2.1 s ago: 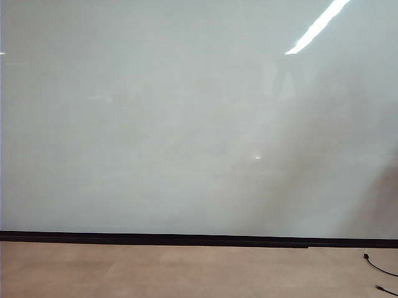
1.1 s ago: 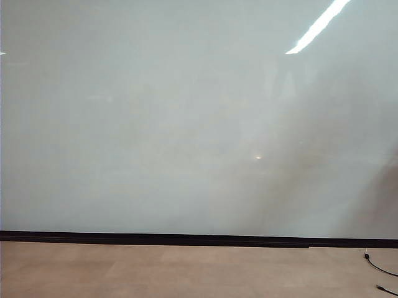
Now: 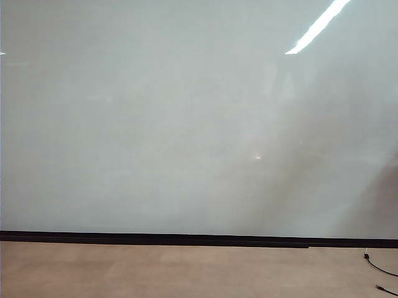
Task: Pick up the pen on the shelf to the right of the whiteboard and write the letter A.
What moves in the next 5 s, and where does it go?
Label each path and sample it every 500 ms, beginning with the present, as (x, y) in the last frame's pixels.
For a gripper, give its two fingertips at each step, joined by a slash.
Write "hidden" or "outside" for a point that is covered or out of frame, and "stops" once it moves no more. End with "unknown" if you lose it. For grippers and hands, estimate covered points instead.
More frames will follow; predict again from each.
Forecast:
black and white marker pen: hidden hidden hidden hidden hidden hidden hidden (306, 95) (243, 101) (214, 98) (203, 93)
robot's right gripper: outside outside outside outside outside outside outside (307, 83)/(311, 83) (244, 93)/(247, 92) (214, 89)/(217, 88) (209, 85)/(212, 84)

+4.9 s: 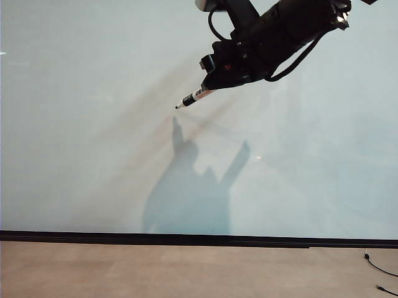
black and white marker pen: (202, 92) (207, 94) (212, 86) (216, 70) (223, 50) (222, 31) (230, 26) (231, 42) (230, 45) (231, 50) (229, 52)
robot's right gripper: (207, 85)/(210, 84) (211, 86)/(214, 86) (216, 76)/(219, 75) (222, 60)/(225, 59) (231, 38)/(234, 37) (236, 23)/(239, 22) (237, 10)/(241, 11) (235, 37)/(238, 39) (237, 39)/(240, 41) (234, 43)/(238, 45) (235, 45)/(238, 47)

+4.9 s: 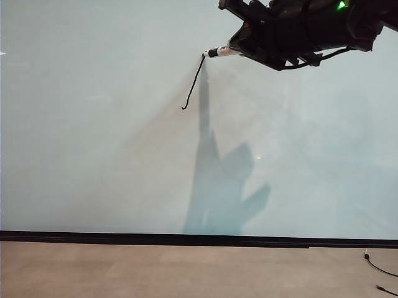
black and white marker pen: (228, 50) (232, 58) (236, 67) (244, 84) (250, 93) (249, 89) (249, 86) (251, 90) (254, 89) (231, 72) (220, 74)
robot's right gripper: (235, 45)/(238, 47) (237, 51)/(241, 53) (240, 60)/(243, 62) (246, 76)/(249, 78) (253, 87)/(256, 89) (252, 83)/(255, 85) (251, 78)/(255, 80) (255, 85)/(259, 87) (258, 94)/(261, 96) (239, 64)/(243, 66) (221, 70)/(225, 71)

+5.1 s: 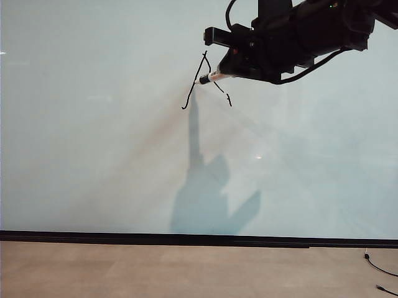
black and white marker pen: (219, 75) (215, 73) (220, 71) (227, 69) (235, 68) (233, 36) (296, 33) (368, 42) (387, 47) (389, 78) hidden
robot's right gripper: (221, 68)/(225, 69) (218, 67)/(222, 67) (225, 63)/(229, 64) (233, 61)/(237, 61) (242, 60)/(245, 60) (241, 36)/(245, 37) (310, 9)/(314, 10) (395, 15)/outside outside outside outside

